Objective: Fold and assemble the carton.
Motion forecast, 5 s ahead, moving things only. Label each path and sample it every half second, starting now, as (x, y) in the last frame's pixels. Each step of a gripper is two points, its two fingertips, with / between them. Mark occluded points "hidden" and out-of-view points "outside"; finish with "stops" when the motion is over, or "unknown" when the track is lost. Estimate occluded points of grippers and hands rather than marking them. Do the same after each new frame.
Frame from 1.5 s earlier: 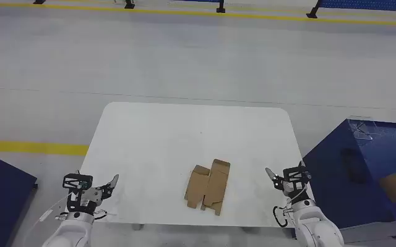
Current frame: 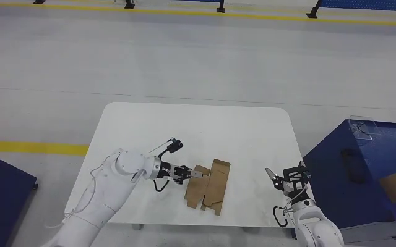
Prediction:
flattened brown cardboard carton: (209, 186) (209, 186) (210, 186) (209, 165) (209, 167) (208, 168) (211, 173) (218, 178) (224, 175) (230, 173) (237, 166)
robot's left gripper: (186, 178)/(203, 174) (188, 183)/(204, 182) (201, 183)/(201, 182) (197, 163)/(197, 163) (195, 174)/(195, 174) (194, 171)/(194, 171) (197, 175)/(197, 175) (200, 176)/(201, 176) (164, 164)/(158, 160) (161, 168)/(157, 164) (161, 168)/(157, 164)
robot's right gripper: (264, 170)/(301, 163) (264, 170)/(301, 163) (264, 170)/(301, 163) (264, 170)/(300, 163) (264, 170)/(301, 163) (249, 170)/(269, 167) (240, 180)/(228, 186) (229, 180)/(225, 181) (242, 176)/(242, 176) (246, 178)/(245, 178) (253, 192)/(252, 191)

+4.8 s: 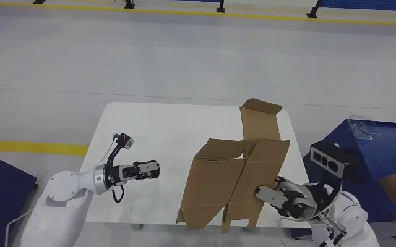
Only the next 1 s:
flattened brown cardboard carton: (233, 172) (250, 152) (245, 123)
robot's right gripper: (255, 191)/(254, 190) (264, 167)/(264, 168) (244, 142)/(244, 142)

